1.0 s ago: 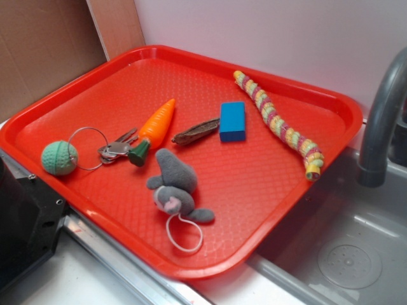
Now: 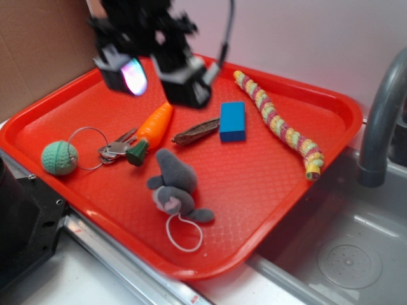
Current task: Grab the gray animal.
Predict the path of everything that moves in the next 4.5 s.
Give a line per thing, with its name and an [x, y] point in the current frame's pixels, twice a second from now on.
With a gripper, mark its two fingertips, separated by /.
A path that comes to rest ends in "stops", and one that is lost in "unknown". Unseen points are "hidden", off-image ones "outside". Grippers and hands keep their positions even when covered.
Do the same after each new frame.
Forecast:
gray plush animal: [176, 187] [177, 188] [182, 189] [190, 182] [162, 177] [160, 176] [160, 175] [160, 174] [160, 170] [115, 107]
orange toy carrot: [153, 131] [153, 131] [155, 129] [157, 126] [156, 124] [156, 124] [156, 124] [155, 124] [154, 124] [159, 125]
robot's right gripper: [139, 87]/[189, 96] [149, 160]/[190, 182] [160, 169]/[193, 191] [196, 173]/[223, 195] [165, 129]/[177, 144] [96, 66]/[109, 76] [138, 133]/[174, 153] [162, 167]/[197, 188] [174, 169]/[197, 185] [123, 84]/[136, 97]

